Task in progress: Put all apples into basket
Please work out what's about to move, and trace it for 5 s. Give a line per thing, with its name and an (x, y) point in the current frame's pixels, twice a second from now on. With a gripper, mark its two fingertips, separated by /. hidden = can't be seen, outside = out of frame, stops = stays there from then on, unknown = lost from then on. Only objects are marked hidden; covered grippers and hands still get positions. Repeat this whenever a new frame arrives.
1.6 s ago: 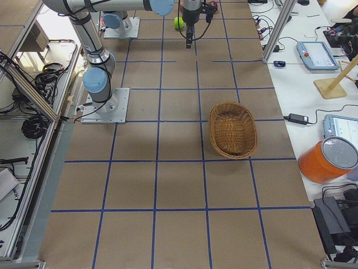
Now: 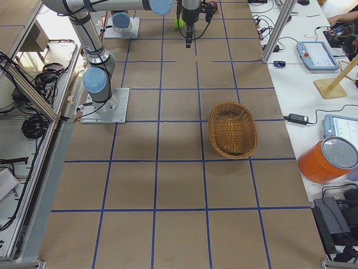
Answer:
green apple: (179, 23) (182, 23) (185, 23) (189, 29) (195, 43) (199, 52) (201, 56) (203, 59) stops
robot's left gripper: (179, 12)/(178, 18) (178, 19)/(177, 26) (180, 21)/(181, 26) (189, 24)/(191, 30) (194, 44)/(198, 49) (196, 52)/(201, 56) (200, 43)/(207, 47) (205, 20)/(211, 25) outside/(205, 6) outside outside
robot's right gripper: (189, 36)/(188, 48) (189, 36)/(188, 48) (189, 36)/(188, 48) (189, 37)/(188, 48) (194, 44)/(194, 56) (200, 51)/(199, 63) (201, 53)/(200, 65) (200, 43)/(202, 55) (202, 44)/(206, 54) (205, 49)/(209, 59) (203, 52)/(207, 62)

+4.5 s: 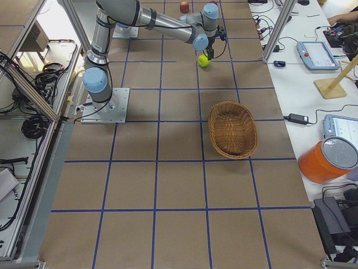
green apple: (204, 61) (204, 61) (207, 60) (211, 59) (216, 67) (223, 99) (230, 131) (233, 141) (233, 143) (234, 146) (234, 147)
red apple: (184, 7) (184, 7) (184, 7) (184, 7) (186, 7) (191, 8) (196, 8) hidden hidden hidden hidden
robot's left gripper: outside outside (187, 2)/(185, 7) (185, 7)/(184, 11) (185, 6)/(184, 10) (192, 1)/(192, 5) (196, 6)/(198, 10) (199, 21)/(203, 26) (200, 45)/(205, 50) (196, 52)/(202, 59) (201, 37)/(208, 43)
robot's right gripper: (205, 49)/(209, 60) (203, 52)/(207, 62) (203, 54)/(207, 64) (206, 55)/(209, 65) (222, 56)/(223, 67) (234, 91)/(236, 103) (235, 129)/(237, 141) (233, 135)/(236, 149) (233, 121)/(236, 135) (225, 83)/(229, 96) (219, 62)/(221, 74)

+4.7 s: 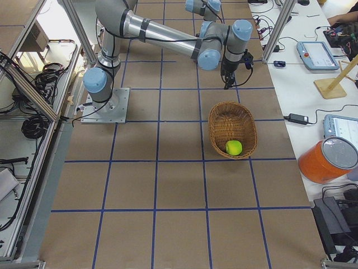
red apple: hidden hidden (198, 56) (198, 56) (199, 55) (202, 58) (214, 76) (227, 94) (229, 108) (231, 121) (232, 134)
dark purple apple: hidden hidden hidden hidden hidden (213, 7) (213, 7) (213, 7) (207, 20) (201, 35) (195, 49)
robot's left gripper: (197, 49)/(204, 56) (204, 27)/(209, 34) (209, 8)/(210, 15) outside/(210, 5) (213, 0)/(210, 7) (214, 4)/(212, 10) (215, 6)/(212, 11) (215, 5)/(212, 10) (211, 4)/(209, 9) (206, 18)/(207, 24) (195, 45)/(196, 52)
robot's right gripper: (223, 75)/(226, 88) (217, 55)/(218, 67) (208, 45)/(206, 55) (200, 46)/(198, 55) (197, 50)/(195, 59) (200, 51)/(199, 58) (215, 54)/(213, 62) (225, 86)/(225, 95) (229, 117)/(230, 127) (230, 128)/(231, 139) (230, 116)/(232, 130)

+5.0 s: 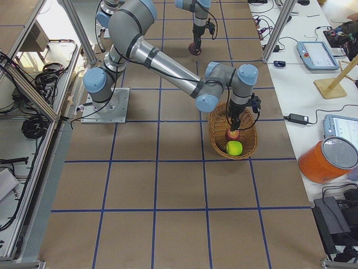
dark purple apple: (195, 49) hidden hidden (198, 53) (198, 53) (198, 53) (198, 53) (198, 53) (202, 53) (215, 58) (222, 83)
robot's left gripper: (195, 44)/(197, 51) (195, 50)/(198, 57) (195, 34)/(199, 42) (191, 5)/(193, 12) outside outside stops
robot's right gripper: (230, 118)/(232, 132) (226, 89)/(228, 102) (220, 69)/(222, 83) (217, 54)/(215, 66) (209, 45)/(204, 54) (205, 45)/(199, 53) (204, 49)/(197, 56) (200, 51)/(194, 58) (203, 49)/(198, 56) (218, 55)/(214, 63) (225, 85)/(224, 95)

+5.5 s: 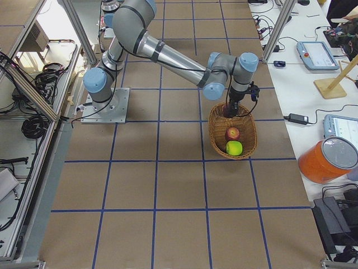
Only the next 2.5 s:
dark purple apple: (230, 110) (237, 118) (243, 126) stops
robot's right gripper: (230, 107)/(230, 117) (230, 105)/(231, 117) (223, 76)/(225, 88) (210, 49)/(210, 60) (194, 41)/(193, 52) (190, 41)/(189, 53)

